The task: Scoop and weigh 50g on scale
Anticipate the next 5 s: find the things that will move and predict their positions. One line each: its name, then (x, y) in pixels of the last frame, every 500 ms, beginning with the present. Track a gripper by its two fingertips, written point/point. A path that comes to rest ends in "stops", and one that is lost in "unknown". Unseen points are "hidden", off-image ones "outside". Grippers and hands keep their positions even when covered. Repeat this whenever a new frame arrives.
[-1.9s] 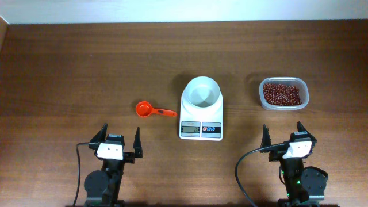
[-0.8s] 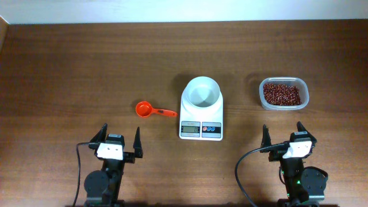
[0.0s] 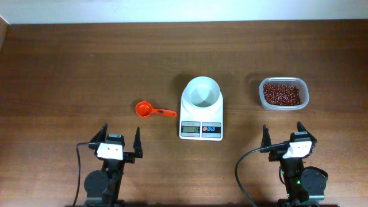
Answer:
robot's left gripper: (107, 124)/(138, 128) (107, 124)/(138, 128) (107, 124)/(138, 128) (108, 123)/(139, 127) (102, 119)/(135, 124) (101, 109)/(135, 114) (123, 105)/(152, 114) (126, 105)/(153, 110) (129, 106)/(155, 107) (119, 124)/(143, 112) (111, 133)/(130, 111)

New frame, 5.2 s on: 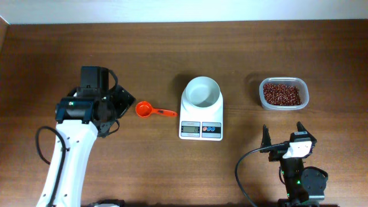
robot's left gripper: (109, 124)/(129, 100) (113, 131)/(130, 106) (116, 135)/(129, 107) (117, 134)/(128, 106) (122, 135)/(133, 110) (123, 132)/(133, 107) (123, 131)/(133, 107) (126, 130)/(135, 111) (133, 126)/(142, 109) (138, 125)/(146, 111) (139, 123)/(145, 112)

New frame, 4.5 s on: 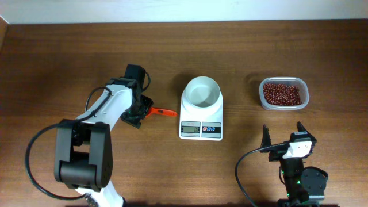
orange measuring scoop: (154, 110) (154, 110) (154, 112) (150, 114) (146, 114) (146, 114) (147, 114) (149, 116) (160, 123) (180, 130) (177, 134)
robot's left gripper: (138, 125)/(146, 111) (139, 123)/(145, 113) (142, 117)/(142, 117) (133, 119)/(133, 119) (130, 118)/(130, 118) (130, 118)/(130, 118) (131, 118)/(131, 118) (132, 120)/(133, 120) (146, 130)/(146, 129) (167, 135)/(167, 135) (159, 136)/(159, 136)
robot's right gripper: (266, 125)/(297, 123) (266, 125)/(297, 123) (266, 125)/(297, 123) (266, 125)/(297, 123) (266, 125)/(297, 123) (260, 126)/(289, 122) (243, 138)/(255, 133) (241, 136)/(253, 138) (229, 136)/(238, 140) (214, 140)/(223, 142) (192, 141)/(201, 139)

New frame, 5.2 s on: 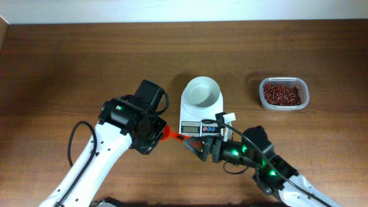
orange measuring scoop: (176, 136) (176, 135) (179, 135) (180, 135) (180, 135) (189, 149) (218, 154) (244, 147) (260, 137) (276, 129) (278, 127)
robot's left gripper: (157, 140)/(157, 140) (158, 139)/(158, 139) (161, 140)/(161, 140) (162, 141)/(162, 141) (161, 141)/(161, 141) (153, 151)/(167, 130) (141, 154)/(158, 127) (162, 138)/(162, 138) (190, 132)/(190, 132) (203, 125)/(203, 125) (204, 126)/(204, 126)
robot's right gripper: (185, 141)/(195, 140) (182, 134)/(187, 135) (182, 134)/(185, 136) (183, 135)/(184, 136) (183, 135)/(183, 136) (186, 141)/(186, 141) (223, 159)/(223, 159) (250, 154)/(250, 154) (270, 142)/(270, 142) (279, 139)/(279, 139) (281, 138)/(281, 138)

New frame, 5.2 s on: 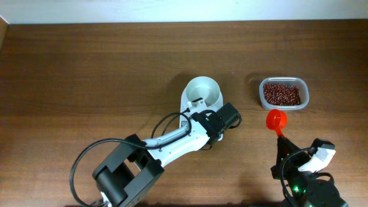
orange measuring scoop: (278, 127) (278, 127) (278, 127) (278, 127) (285, 123) (302, 116) (293, 100) (302, 91) (324, 88) stops
robot's left gripper: (204, 127)/(204, 127) (205, 128)/(205, 128) (206, 129)/(206, 129) (205, 129)/(205, 129) (199, 138)/(199, 138) (161, 124)/(192, 119) (186, 118)/(186, 118) (206, 130)/(206, 130) (204, 129)/(204, 129) (205, 127)/(205, 127) (207, 128)/(207, 128)
robot's right gripper: (281, 138)/(281, 138) (281, 138)/(281, 138) (281, 138)/(281, 138) (281, 138)/(281, 138) (282, 137)/(282, 137) (302, 127)/(302, 127) (285, 107)/(285, 107) (314, 101)/(314, 101) (326, 99)/(326, 99) (320, 96)/(320, 96) (318, 96)/(319, 96)

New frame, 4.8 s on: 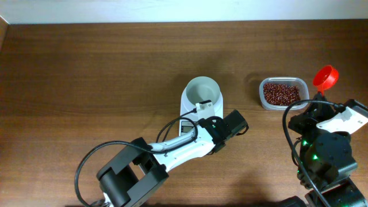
orange measuring scoop: (323, 86) (322, 86) (322, 86) (320, 87) (318, 88) (318, 88) (317, 88) (312, 88) (286, 87) (284, 103) (288, 117)
robot's left gripper: (206, 127)/(206, 127) (205, 125)/(205, 125) (207, 127)/(207, 127) (205, 130)/(205, 130) (206, 128)/(206, 128) (205, 128)/(205, 128) (205, 129)/(205, 129) (183, 123)/(194, 123) (141, 110)/(173, 110) (147, 99)/(174, 114) (147, 103)/(167, 128)
robot's right gripper: (319, 96)/(319, 96) (318, 96)/(318, 96) (318, 96)/(318, 96) (317, 97)/(317, 97) (315, 98)/(315, 98) (315, 98)/(315, 98) (314, 98)/(315, 98) (315, 96)/(315, 96) (286, 90)/(286, 90) (277, 113)/(277, 113) (291, 120)/(291, 121)

